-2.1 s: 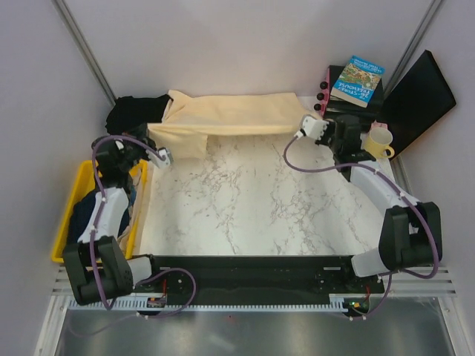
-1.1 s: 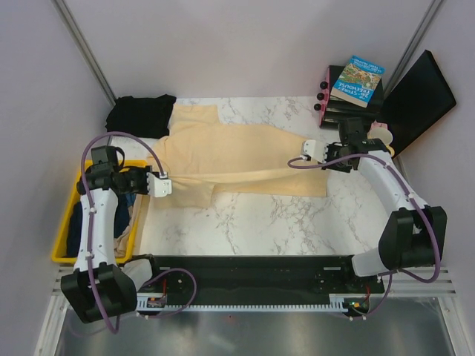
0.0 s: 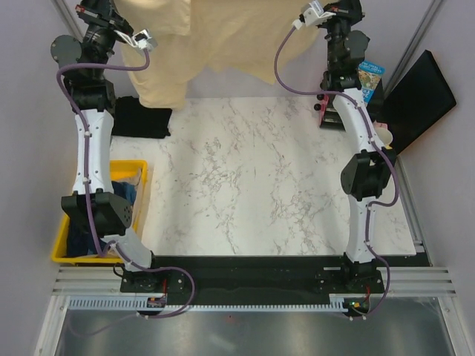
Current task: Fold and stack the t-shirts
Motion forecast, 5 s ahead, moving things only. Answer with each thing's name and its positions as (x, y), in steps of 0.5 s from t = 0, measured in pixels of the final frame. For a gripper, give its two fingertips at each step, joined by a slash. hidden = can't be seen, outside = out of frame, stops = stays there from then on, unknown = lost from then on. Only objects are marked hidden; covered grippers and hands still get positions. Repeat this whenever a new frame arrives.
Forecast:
cream t-shirt: (212, 37) (214, 74) (226, 117) (233, 144) (234, 138) (237, 107) (236, 119) (241, 157) (243, 169) (242, 169) (243, 161)
robot's left gripper: outside (127, 46)/(127, 46) (128, 72)/(128, 72) (150, 129)/(150, 129) (159, 131)/(159, 131) (149, 21)/(149, 21) (178, 102)/(178, 102) (185, 199)/(185, 199) (176, 228)/(176, 228) (176, 216)/(176, 216) (171, 191)/(171, 191)
robot's right gripper: outside (348, 24)/(348, 24) (346, 76)/(346, 76) (340, 118)/(340, 118) (334, 109)/(334, 109) (338, 22)/(338, 22) (332, 78)/(332, 78) (332, 184)/(332, 184) (341, 198)/(341, 198) (339, 192)/(339, 192) (331, 166)/(331, 166)

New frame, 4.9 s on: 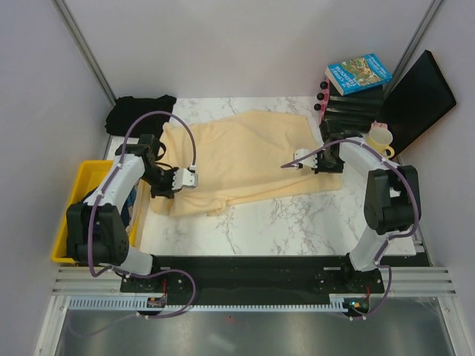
cream t-shirt: (243, 161) (240, 159) (238, 157) (238, 157) (237, 157) (237, 157) (237, 157) (237, 157) (240, 158) (252, 162) (256, 165)
robot's left gripper: (173, 197)/(173, 197) (170, 188)/(170, 188) (168, 182)/(168, 182) (168, 179)/(168, 179) (163, 170)/(165, 188) (157, 164)/(162, 186) (149, 156)/(155, 178) (144, 139)/(154, 160) (148, 133)/(158, 155) (167, 128)/(173, 152) (191, 156)/(190, 181)
robot's right gripper: (333, 171)/(333, 171) (325, 154)/(325, 154) (322, 151)/(322, 151) (321, 149)/(321, 149) (319, 154)/(321, 139) (317, 158)/(320, 142) (312, 159)/(314, 148) (309, 164)/(309, 164) (307, 169)/(307, 169) (328, 182)/(328, 182) (324, 179)/(328, 169)

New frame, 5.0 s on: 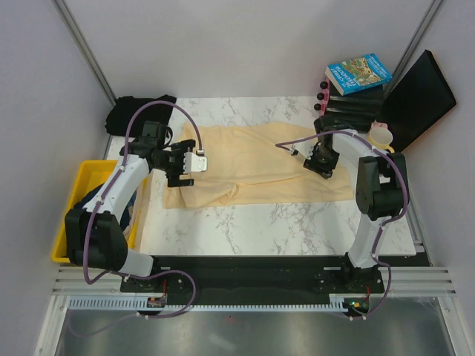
robot's left gripper: (191, 156)/(190, 181) (200, 183)/(195, 205) (201, 195)/(193, 217) (199, 196)/(195, 215) (196, 201)/(196, 201) (195, 177)/(195, 177) (192, 168)/(192, 168) (184, 148)/(188, 165) (193, 153)/(196, 168) (201, 180)/(200, 192) (205, 176)/(204, 189)
robot's right gripper: (324, 178)/(328, 169) (315, 176)/(317, 168) (312, 177)/(315, 169) (312, 177)/(315, 170) (312, 177)/(314, 171) (312, 177)/(313, 171) (309, 177)/(311, 171) stops

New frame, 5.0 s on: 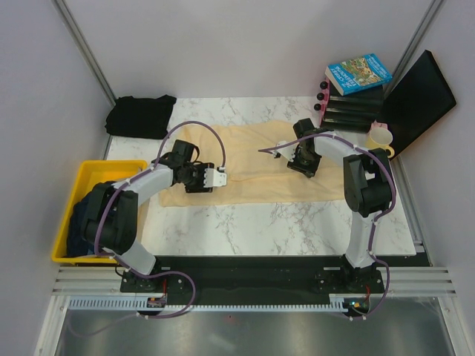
robot's left gripper: (205, 176)/(204, 189) (207, 178)/(207, 188) (209, 179)/(209, 179) (209, 160)/(209, 160) (203, 136)/(206, 158) (198, 122)/(205, 143) (202, 141)/(205, 165) (210, 146)/(211, 168) (213, 157)/(213, 157) (214, 155)/(214, 155) (222, 150)/(222, 150)

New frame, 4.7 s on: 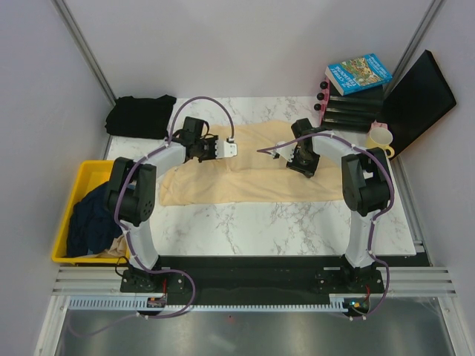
cream t-shirt: (253, 163) (253, 163) (253, 163) (253, 163) (254, 163) (257, 164) (258, 164) (258, 164) (258, 164) (258, 171) (258, 183)
robot's left gripper: (217, 152)/(217, 152) (225, 150)/(225, 150) (229, 136)/(230, 157) (201, 130)/(205, 153) (188, 185)/(188, 185) (184, 194)/(184, 194) (183, 197)/(183, 197) (182, 197)/(182, 197) (180, 198)/(180, 198) (178, 205)/(178, 205) (176, 221)/(176, 221)
robot's right gripper: (307, 177)/(309, 172) (307, 178)/(309, 172) (307, 178)/(309, 172) (308, 178)/(309, 172) (310, 177)/(310, 177) (317, 176)/(320, 168) (317, 163)/(322, 154) (318, 174)/(318, 174) (320, 184)/(320, 184) (320, 187)/(320, 187) (321, 204)/(321, 204)

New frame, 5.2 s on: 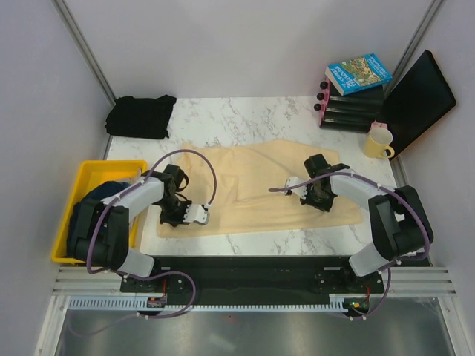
cream t-shirt: (258, 188) (256, 199) (256, 199) (256, 199) (256, 199) (256, 198) (254, 199) (251, 203) stops
robot's left gripper: (175, 226)/(175, 226) (177, 217)/(171, 237) (180, 150)/(182, 174) (178, 122)/(183, 144) (185, 120)/(189, 142) (195, 124)/(197, 146) (201, 134)/(201, 155) stops
robot's right gripper: (322, 211)/(322, 211) (322, 225)/(325, 212) (303, 158)/(311, 145) (308, 150)/(316, 141) (306, 165)/(313, 157) (310, 160)/(310, 160) (302, 153)/(302, 153) (301, 195)/(301, 195) (299, 197)/(300, 186) (300, 166)/(303, 156) (305, 178)/(308, 168)

